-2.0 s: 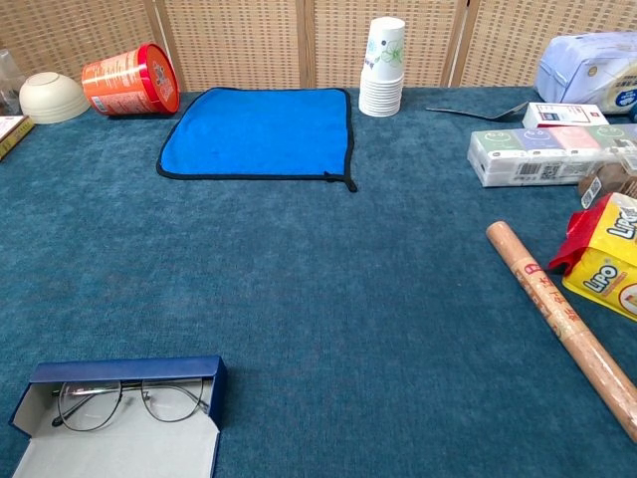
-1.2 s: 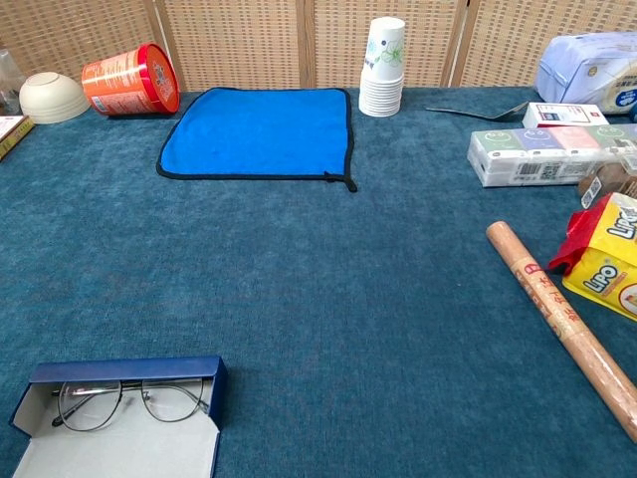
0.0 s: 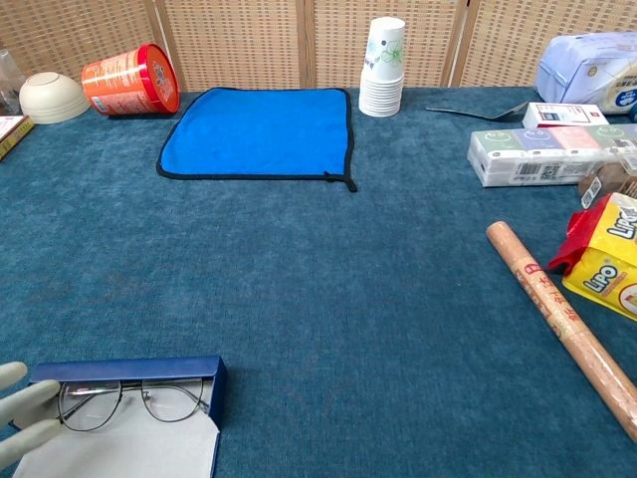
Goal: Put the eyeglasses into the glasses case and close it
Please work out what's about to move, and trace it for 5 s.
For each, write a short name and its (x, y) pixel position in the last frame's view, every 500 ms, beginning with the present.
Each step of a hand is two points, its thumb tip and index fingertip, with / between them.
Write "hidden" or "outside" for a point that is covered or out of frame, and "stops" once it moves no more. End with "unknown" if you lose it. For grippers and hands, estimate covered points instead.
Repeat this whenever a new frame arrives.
blue glasses case: (119, 422) (119, 422) (120, 421) (122, 420) (124, 418) (124, 414) (123, 408) (123, 406) (127, 401) (137, 389) (148, 376)
wire-rimmed eyeglasses: (130, 402) (130, 402) (132, 400) (135, 398) (138, 393) (143, 387) (147, 382) (149, 380) (155, 376) (162, 371) (167, 366)
five-fingered robot hand: (5, 476)/(61, 425) (11, 476)/(74, 455) (18, 476)/(91, 450) (25, 476)/(105, 440) (25, 476)/(102, 425) (23, 475)/(103, 399) (16, 461)/(75, 407) (11, 459)/(33, 429) (18, 445)/(29, 418) (38, 409)/(44, 389) (61, 374)/(62, 361)

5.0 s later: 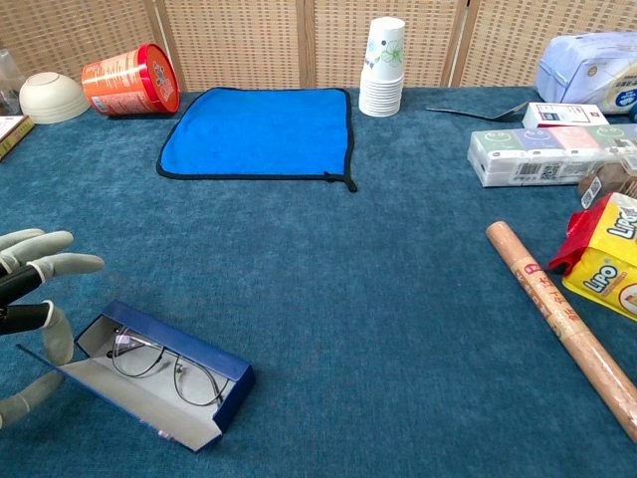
blue glasses case: (148, 376) (150, 376) (160, 367) (164, 362) (165, 361) (165, 361) (165, 361) (166, 361) (171, 357) (150, 306) (140, 268)
five-fingered robot hand: (61, 374)/(62, 361) (69, 362)/(82, 332) (85, 343)/(107, 292) (100, 322)/(126, 244) (93, 292)/(120, 207) (69, 309)/(106, 218) (76, 357)/(129, 256) (120, 380)/(179, 272) (161, 380)/(187, 302) (158, 329)/(159, 274) (141, 285)/(154, 217)

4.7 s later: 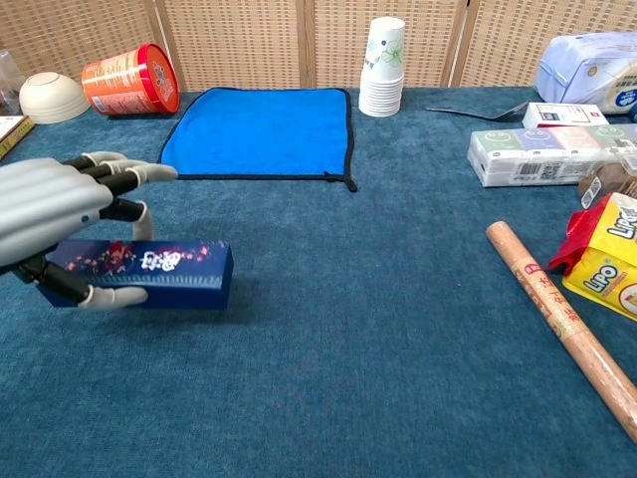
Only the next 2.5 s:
blue glasses case: (135, 274) (143, 265) stops
five-fingered robot hand: (146, 295)/(144, 243) (137, 278)/(160, 200) (72, 258)/(99, 162) outside outside outside

